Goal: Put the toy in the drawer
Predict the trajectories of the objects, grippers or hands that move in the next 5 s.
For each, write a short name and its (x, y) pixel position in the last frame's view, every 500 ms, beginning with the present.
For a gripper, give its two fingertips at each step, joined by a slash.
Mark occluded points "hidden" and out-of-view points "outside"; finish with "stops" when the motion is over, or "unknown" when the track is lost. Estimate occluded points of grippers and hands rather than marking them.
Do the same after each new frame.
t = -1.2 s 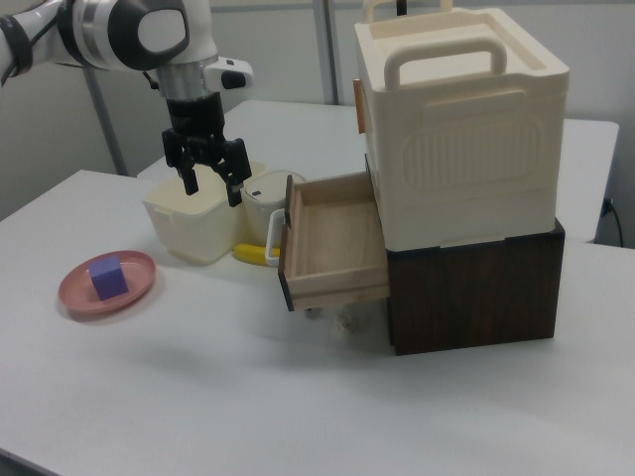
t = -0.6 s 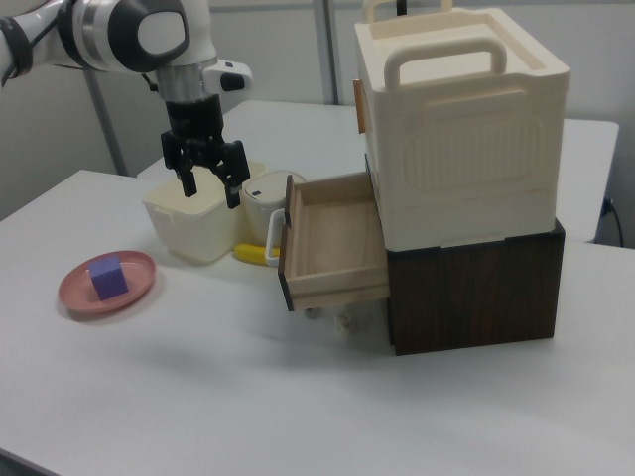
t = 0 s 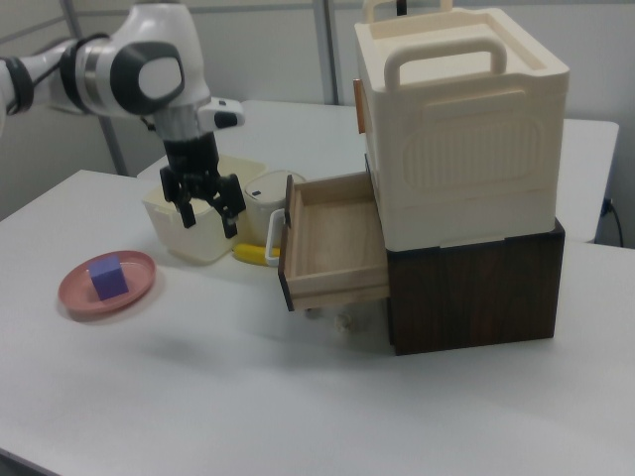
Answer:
black and white panda toy: (313, 302) (313, 302) (313, 302) (313, 302) (313, 302) (296, 292) (271, 275) (252, 207) (264, 184) (303, 196) (326, 211)
wooden drawer with white handle: (335, 241) (335, 241) (335, 241) (340, 241) (345, 241) stops
gripper: (232, 236)/(194, 227) (256, 289)/(224, 281) (269, 294)/(237, 286) (287, 308)/(258, 297) (313, 308)/(283, 300) (316, 303)/(299, 299) (286, 287)/(270, 285) (250, 227)/(236, 221) (252, 184)/(238, 177) (309, 186)/(292, 178) (339, 222)/(310, 208)

